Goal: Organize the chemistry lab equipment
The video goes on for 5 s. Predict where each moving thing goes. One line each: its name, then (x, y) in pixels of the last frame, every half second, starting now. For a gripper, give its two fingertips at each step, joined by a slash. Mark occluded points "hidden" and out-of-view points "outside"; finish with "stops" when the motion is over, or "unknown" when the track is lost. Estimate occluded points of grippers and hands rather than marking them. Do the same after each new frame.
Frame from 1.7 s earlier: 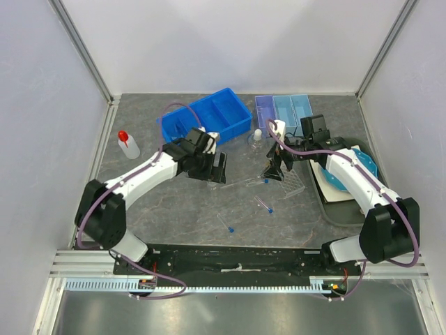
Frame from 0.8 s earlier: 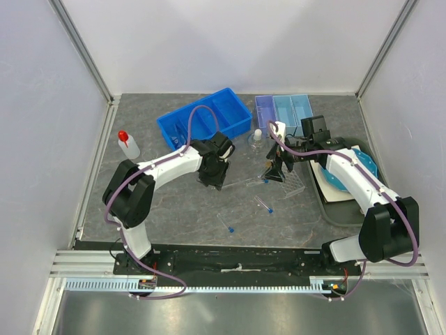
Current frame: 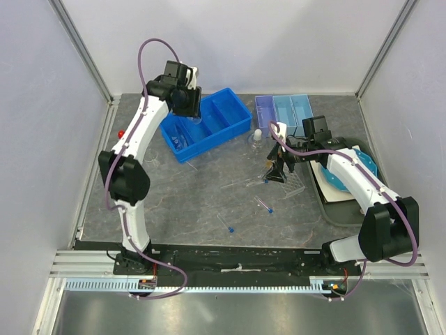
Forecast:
small clear glass jar: (197, 117) (195, 125) stops
glass flask with white stopper: (256, 140) (256, 140) (256, 140) (256, 140) (256, 140) (256, 140) (256, 140) (256, 140) (256, 140) (256, 139) (251, 132)
robot's left gripper: (190, 116)/(200, 117) (191, 126)/(200, 127) (189, 127)/(204, 129) (186, 115)/(203, 118) (168, 124)/(189, 129) (166, 169)/(186, 177) (164, 168)/(185, 175) (163, 167)/(184, 174) (162, 167)/(184, 174) (161, 167)/(183, 173) (159, 166)/(181, 172)
robot's right gripper: (263, 177)/(267, 158) (263, 179)/(267, 160) (263, 180)/(267, 161) (266, 178)/(269, 159) (267, 161)/(277, 143) (249, 142)/(268, 133) (250, 138)/(270, 134) (249, 136)/(269, 134) (248, 140)/(268, 138) (248, 141)/(266, 139) (244, 136)/(262, 131)

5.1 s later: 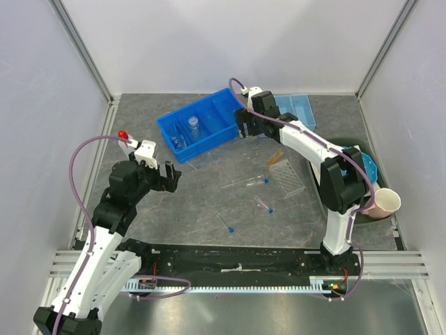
glass flask with white stopper: (249, 130) (221, 115) (217, 123) stops
robot's left gripper: (157, 165)/(179, 171) (155, 165)/(178, 170) (154, 166)/(177, 171) (155, 166)/(177, 171) (154, 166)/(177, 171) (154, 166)/(177, 171) (152, 165)/(176, 170) (162, 169)/(183, 171) (161, 164)/(182, 161) (157, 160)/(178, 157) (155, 160)/(176, 157)
robot's right gripper: (240, 131)/(257, 125) (212, 109)/(229, 100) (209, 123)/(224, 114) (208, 124)/(224, 114) (207, 123)/(224, 114) (207, 119)/(224, 109) (213, 115)/(228, 99) (244, 147)/(255, 129) (260, 163)/(270, 148) (263, 160)/(273, 146) (264, 160)/(273, 145)

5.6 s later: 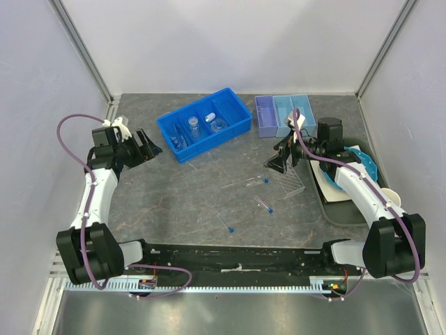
wash bottle with red cap: hidden (129, 146) (129, 146) (129, 146) (129, 146) (126, 139) (122, 133) (154, 141) (208, 167) (227, 169) (229, 152)
robot's left gripper: (145, 158)/(161, 150) (130, 140)/(144, 134) (121, 135)/(136, 130) (115, 132)/(131, 127) (116, 135)/(129, 131) (119, 138)/(127, 136) (110, 129)/(118, 126) (141, 133)/(149, 131) (209, 165)/(213, 165) (214, 164)/(218, 164) (182, 150)/(194, 148)
robot's right gripper: (264, 163)/(274, 148) (265, 165)/(274, 150) (265, 165)/(275, 150) (265, 165)/(275, 150) (265, 165)/(275, 150) (265, 165)/(275, 150) (266, 165)/(275, 149) (264, 173)/(269, 153) (236, 177)/(233, 151) (228, 183)/(230, 165) (228, 158)/(231, 151)

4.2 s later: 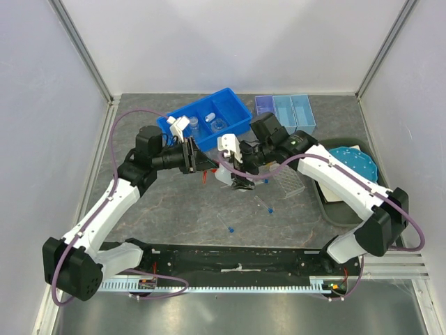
wash bottle with red cap: (226, 176) (227, 162) (238, 125) (236, 120) (234, 115) (232, 112) stops
robot's left gripper: (214, 165)/(218, 165) (212, 163)/(216, 162) (153, 147)/(171, 147) (148, 169)/(168, 168) (148, 169)/(168, 168) (147, 168)/(167, 168) (147, 168)/(168, 168) (145, 174)/(163, 166) (139, 160)/(152, 150) (142, 160)/(148, 154) (146, 161)/(146, 161)
robot's right gripper: (231, 186)/(229, 162) (227, 178)/(228, 170) (239, 118)/(243, 111) (228, 110)/(233, 105) (225, 112)/(235, 105) (227, 112)/(242, 101) (253, 146)/(266, 127) (270, 166)/(284, 151) (272, 168)/(285, 153) stops

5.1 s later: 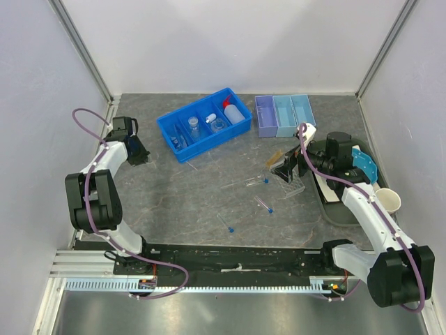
round clear glass dish: (151, 156) (168, 162) (218, 184) (246, 181) (252, 176) (253, 173) (256, 172) (266, 133) (266, 114) (265, 110) (265, 114)
robot's left gripper: (146, 161)/(146, 161) (156, 163)/(156, 163) (218, 184)/(218, 184) (241, 179)/(241, 179) (244, 179)/(244, 179) (242, 177)/(242, 177) (235, 176)/(248, 173) (207, 158)/(227, 166) (176, 166)/(197, 174) (169, 165)/(191, 174) (168, 165)/(191, 174)
robot's right gripper: (272, 169)/(285, 155) (272, 170)/(285, 155) (268, 171)/(277, 155) (255, 177)/(268, 161) (251, 177)/(264, 166) (252, 171)/(253, 170) (252, 171)/(253, 170) (268, 133)/(268, 132) (270, 100)/(270, 100) (270, 106)/(271, 106) (268, 114)/(271, 113)

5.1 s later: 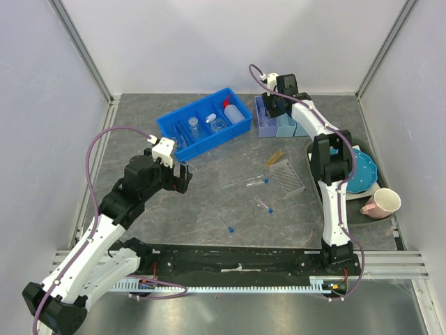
robot's left gripper: (168, 165)/(191, 174) (168, 165)/(190, 174) (180, 168)/(200, 179) (206, 190)/(223, 200) (223, 183)/(232, 203) (235, 172)/(239, 184) (236, 178)/(238, 187) (238, 178)/(240, 184) (239, 178)/(240, 184) (240, 179)/(240, 180) (239, 177)/(240, 177)
robot's right gripper: (267, 114)/(272, 112) (269, 104)/(288, 90) (276, 157)/(292, 142) (281, 161)/(297, 148) (283, 159)/(299, 146) stops

